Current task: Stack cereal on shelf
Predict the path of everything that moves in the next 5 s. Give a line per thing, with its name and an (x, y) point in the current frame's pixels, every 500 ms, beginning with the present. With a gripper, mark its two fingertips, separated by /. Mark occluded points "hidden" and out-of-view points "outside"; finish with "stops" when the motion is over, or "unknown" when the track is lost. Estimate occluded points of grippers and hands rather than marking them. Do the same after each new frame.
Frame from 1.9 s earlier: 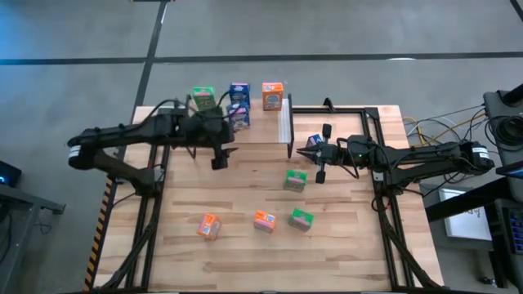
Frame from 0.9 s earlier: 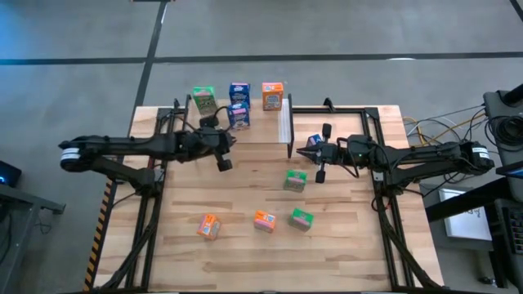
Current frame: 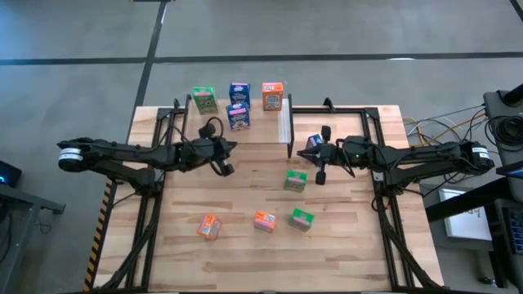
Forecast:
robot's left gripper: (237, 143)/(237, 143) (238, 135)/(238, 135) (235, 125)/(235, 125) (237, 122)/(237, 122) (226, 122)/(226, 122) (229, 118)/(229, 118) (229, 117)/(229, 118) (234, 125)/(234, 125) (229, 116)/(229, 117) (239, 121)/(239, 121) (233, 118)/(233, 118)

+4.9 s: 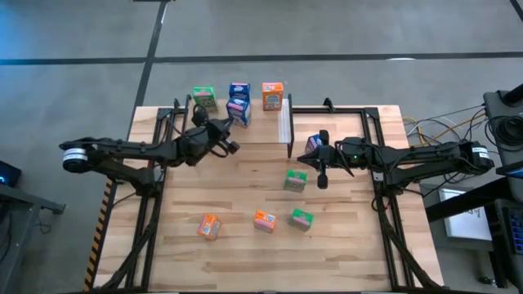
robot's left gripper: (233, 118)/(233, 118) (242, 123)/(242, 123) (244, 118)/(244, 118) (244, 116)/(244, 116) (245, 116)/(245, 116) (247, 120)/(247, 120) (238, 142)/(238, 142) (220, 142)/(220, 143) stops
robot's right gripper: (296, 159)/(297, 159) (297, 159)/(297, 159) (296, 159)/(297, 159) (296, 159)/(297, 159) (297, 159)/(297, 159) (297, 159)/(297, 159) (297, 159)/(297, 159) (293, 158)/(293, 158) (278, 135)/(278, 135) (262, 117)/(262, 117) (245, 110)/(245, 109)

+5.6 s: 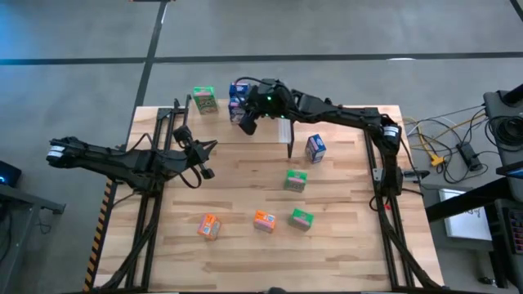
robot's right gripper: (239, 104)/(239, 104) (241, 104)/(241, 104) (250, 105)/(250, 105) (254, 104)/(254, 103) (252, 102)/(252, 102) (255, 111)/(255, 111) (279, 159)/(279, 159) (293, 179)/(293, 177) (294, 186)/(297, 173) (298, 184)/(301, 171) (294, 185)/(296, 175)

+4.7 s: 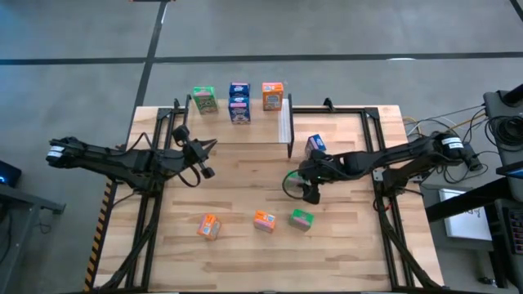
green cereal box: (295, 181) (294, 180) (277, 172) (269, 170) (268, 173) (268, 172) (246, 157) (225, 141) (210, 129) (206, 126) (205, 126)
robot's left gripper: (217, 140)/(217, 140) (228, 154)/(229, 157) (238, 154)/(241, 170) (253, 157)/(256, 174) (262, 163)/(265, 180) (264, 166)/(266, 177) (259, 162)/(261, 172) (216, 135)/(222, 142) (203, 128)/(210, 134) (201, 125)/(210, 131) (197, 124)/(209, 130)
robot's right gripper: (297, 186)/(299, 173) (293, 184)/(294, 176) (277, 174)/(278, 166) (272, 174)/(272, 165) (272, 176)/(272, 168) (272, 176)/(272, 167) (275, 174)/(274, 161) (286, 169)/(285, 155) (281, 174)/(280, 160) stops

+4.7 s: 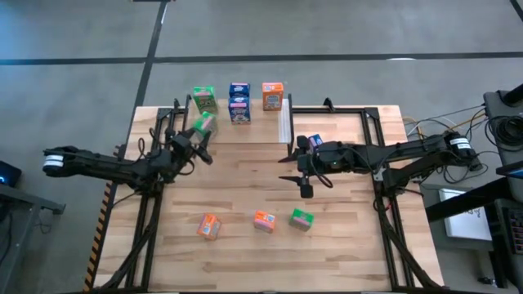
green cereal box: (205, 126) (204, 126) (204, 126) (204, 126) (204, 126) (204, 126) (205, 126) (205, 125) (206, 120) (209, 116) (208, 115)
robot's left gripper: (200, 125)/(210, 131) (196, 123)/(208, 130) (199, 118)/(211, 126) (195, 114)/(207, 123) (194, 115)/(207, 123) (193, 119)/(207, 127) (195, 117)/(208, 125) (199, 116)/(205, 125) (208, 109)/(209, 120) (205, 106)/(205, 117) (204, 103)/(204, 114)

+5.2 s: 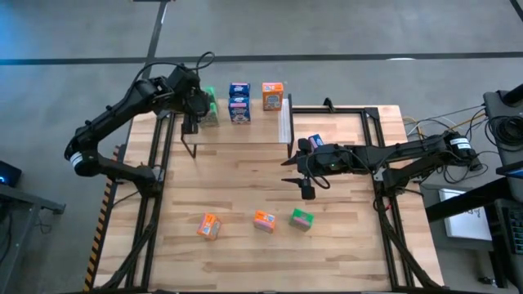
robot's left gripper: (205, 105)/(204, 115) (204, 103)/(204, 114) (202, 101)/(202, 113) (198, 100)/(199, 113) (210, 91)/(213, 100) (223, 105)/(223, 107) (238, 143)/(239, 145) (239, 158)/(240, 160) stops
robot's right gripper: (281, 179)/(280, 166) (281, 179)/(280, 166) (281, 179)/(280, 166) (281, 179)/(280, 166) (281, 179)/(280, 166) (285, 181)/(286, 170) (294, 179)/(298, 169) (311, 155)/(318, 149) (313, 147)/(321, 141) (312, 149)/(319, 142) (312, 149)/(318, 144)

